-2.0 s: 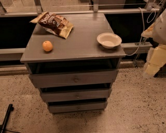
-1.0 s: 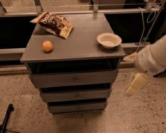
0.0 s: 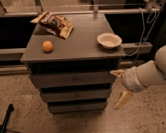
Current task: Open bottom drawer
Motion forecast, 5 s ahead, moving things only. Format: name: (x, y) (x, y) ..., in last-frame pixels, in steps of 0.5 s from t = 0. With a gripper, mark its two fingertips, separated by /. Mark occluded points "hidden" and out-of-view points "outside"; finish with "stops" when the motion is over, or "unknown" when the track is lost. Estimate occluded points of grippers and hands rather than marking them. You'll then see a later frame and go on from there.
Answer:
robot gripper with tan fingers: (110, 72)/(115, 109) (105, 75)/(109, 110) (104, 72)/(108, 108) (94, 78)/(99, 111) (87, 85)/(94, 115) (87, 89)/(93, 118) (90, 94)/(95, 121) (91, 96)/(96, 122) (91, 96)/(95, 122) (91, 100)/(95, 123) (92, 103)/(95, 125)

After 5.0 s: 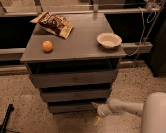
robot gripper with tan fingers: (92, 103)/(95, 125) (93, 104)/(96, 125) (94, 102)/(97, 123) (94, 100)/(97, 119) (93, 100)/(95, 116) (92, 101)/(94, 113) (91, 102)/(92, 111) (91, 103)/(92, 112) (91, 103)/(93, 115) (91, 100)/(94, 119) (91, 101)/(94, 119)

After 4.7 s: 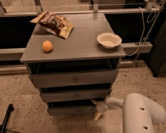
gray wooden drawer: (78, 108) (77, 108) (77, 109) (78, 110) (78, 113) (79, 115) stops
robot gripper with tan fingers: (91, 100)/(95, 120) (91, 102)/(94, 118) (91, 104)/(93, 115) (91, 107)/(92, 115) (91, 112)/(94, 123) (90, 111)/(95, 130) (90, 107)/(96, 129) (91, 106)/(96, 127) (91, 108)/(94, 120) (91, 110)/(92, 113) (92, 112)/(92, 114)

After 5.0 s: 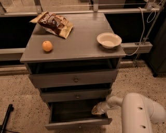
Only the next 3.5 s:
gray wooden drawer: (79, 115) (79, 115) (79, 115) (79, 116) (79, 118) (79, 119) (79, 120) (79, 121)
robot gripper with tan fingers: (92, 112)/(92, 114) (90, 115)/(91, 116) (90, 116)/(91, 118) (89, 118)/(90, 120) (89, 122)/(89, 124) (89, 123)/(90, 125) (90, 124)/(91, 126) (91, 125)/(92, 127)

